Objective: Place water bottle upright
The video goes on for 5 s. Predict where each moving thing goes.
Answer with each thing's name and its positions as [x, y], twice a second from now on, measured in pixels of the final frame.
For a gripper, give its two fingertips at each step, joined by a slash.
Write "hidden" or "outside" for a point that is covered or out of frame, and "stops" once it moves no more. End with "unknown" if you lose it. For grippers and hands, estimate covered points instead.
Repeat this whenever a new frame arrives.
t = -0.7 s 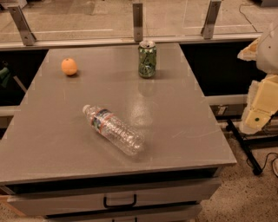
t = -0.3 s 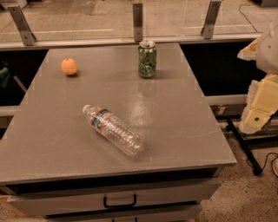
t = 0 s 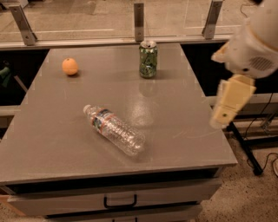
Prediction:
clear plastic water bottle: [115, 130] [115, 130] [115, 130] [115, 130] [115, 130] [115, 130] [116, 125] [115, 108] [113, 72] [106, 61] [99, 72]
robot gripper: [216, 125]/[213, 58] [173, 118]/[177, 61] [135, 117]/[145, 63] [105, 122]/[120, 67] [81, 133]/[105, 78] [79, 136]/[108, 88] [85, 129]/[106, 98] [90, 108]/[102, 90] [86, 70]/[99, 50] [80, 60]/[93, 39] [74, 71]/[88, 50]

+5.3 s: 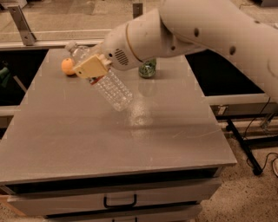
clear plastic water bottle: [100, 77] [106, 75] [111, 73] [113, 77] [116, 80] [119, 82] [120, 83] [126, 82] [123, 83] [126, 82] [124, 83]
robot gripper: [76, 72]/[91, 52] [84, 70]/[99, 50] [93, 71]/[107, 50] [96, 74]/[109, 54] [101, 76]/[114, 57] [105, 79]/[119, 60] [106, 85]/[121, 63] [109, 100]/[129, 55] [110, 104]/[131, 51] [117, 101]/[138, 48] [138, 95]/[162, 39]

